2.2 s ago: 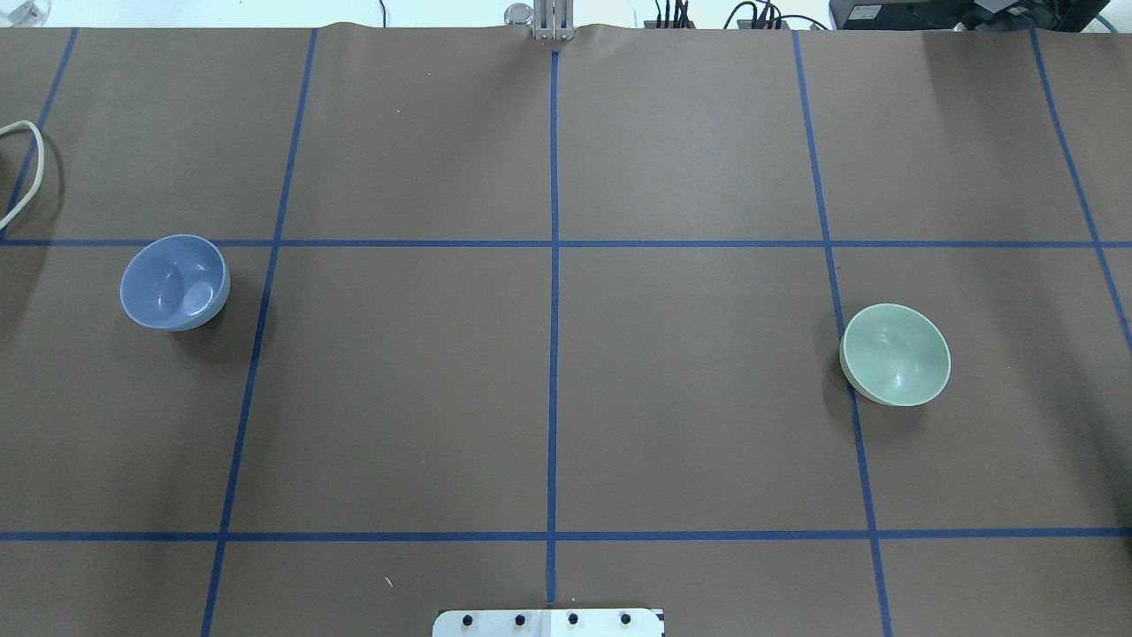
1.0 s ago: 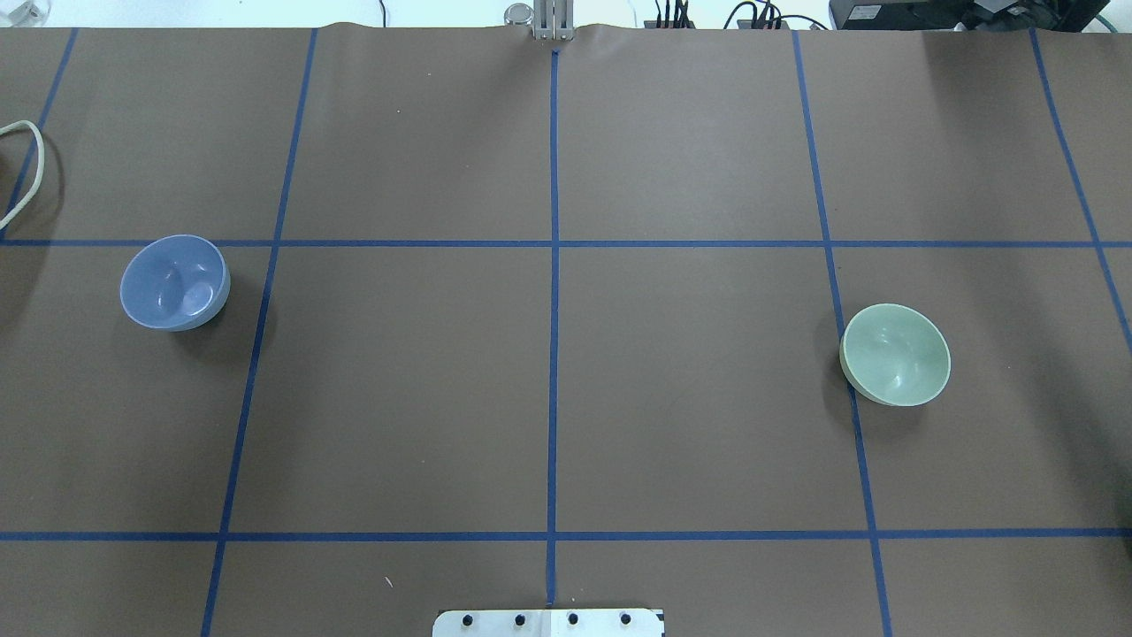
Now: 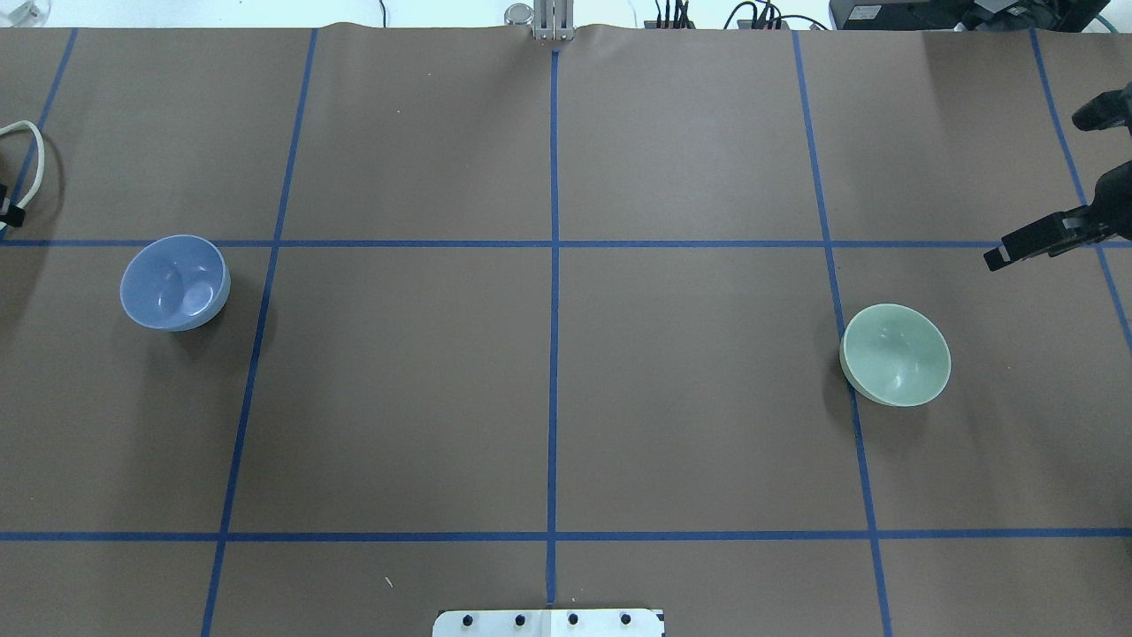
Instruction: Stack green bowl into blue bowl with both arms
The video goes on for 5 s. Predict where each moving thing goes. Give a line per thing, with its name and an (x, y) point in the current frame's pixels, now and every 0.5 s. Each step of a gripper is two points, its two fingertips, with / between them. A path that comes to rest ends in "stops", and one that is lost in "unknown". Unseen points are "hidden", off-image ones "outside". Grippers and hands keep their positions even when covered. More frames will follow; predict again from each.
blue bowl: (175, 283) (175, 283) (175, 283) (176, 283) (178, 283) (180, 283) (187, 279) (196, 270) (219, 249) (298, 242) (400, 270)
green bowl: (895, 356) (895, 356) (895, 356) (895, 356) (895, 356) (893, 356) (897, 361) (899, 364) (897, 350) (873, 308) (804, 270)
robot's left gripper: outside/(15, 219) (32, 235)/(94, 232) (62, 245)/(119, 242) (93, 264)/(143, 261) (124, 279)/(158, 277) (135, 281)/(156, 280) (140, 281)/(152, 280) (151, 277)/(153, 277) (171, 261)/(174, 260) (250, 250)/(252, 249) (366, 282)/(368, 281)
robot's right gripper: (990, 260)/(1046, 247) (967, 300)/(1014, 286) (959, 323)/(1002, 310) (937, 337)/(980, 325) (919, 349)/(956, 338) (918, 357)/(937, 351) (925, 355)/(934, 352) (925, 354)/(929, 353) (922, 341)/(925, 340) (905, 302)/(909, 301) (844, 254)/(848, 254)

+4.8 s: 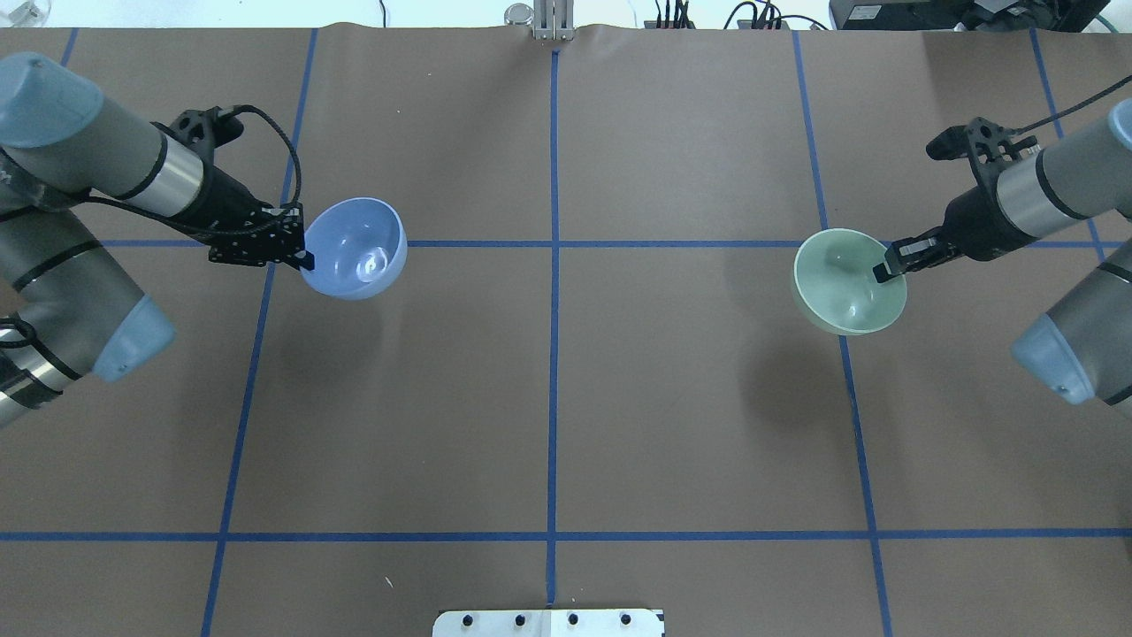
blue bowl: (354, 248) (449, 293) (537, 335) (544, 346) (550, 354) stops
green bowl: (849, 281) (755, 258) (667, 238) (636, 248) (608, 260) (597, 279) (586, 298) (573, 313) (558, 327) (551, 339) (552, 345)
robot's left gripper: (310, 265)/(312, 264) (429, 313)/(432, 312) (487, 351)/(490, 350) (499, 362)/(501, 361) (499, 366)/(502, 366) (485, 361)/(522, 351) (438, 325)/(501, 309) (402, 305)/(465, 293) (368, 291)/(430, 279) (352, 289)/(413, 278) (349, 290)/(410, 279)
robot's right gripper: (876, 276)/(879, 275) (806, 235)/(810, 234) (702, 238)/(707, 237) (659, 251)/(664, 251) (654, 258)/(659, 258) (646, 271)/(651, 270) (631, 293)/(636, 293) (620, 312)/(624, 311) (596, 324)/(601, 323) stops

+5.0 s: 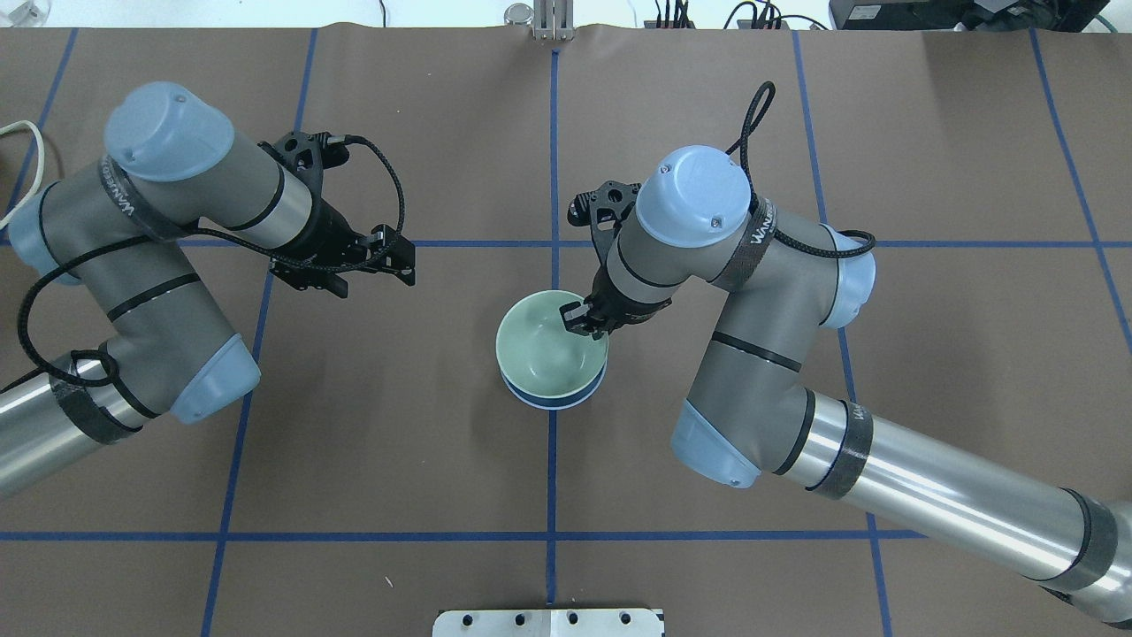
robot's left gripper: (349, 290)/(410, 280) (347, 291)/(408, 280) (346, 291)/(408, 280) (347, 289)/(408, 278) (311, 247)/(374, 234) (144, 210)/(204, 209) outside/(53, 207) outside outside outside outside
robot's right gripper: (596, 333)/(601, 332) (593, 339)/(599, 338) (587, 341)/(608, 336) (570, 321)/(633, 305) (625, 240)/(685, 228) (733, 191)/(791, 174) (901, 144)/(964, 136) (1095, 237)/outside outside outside outside

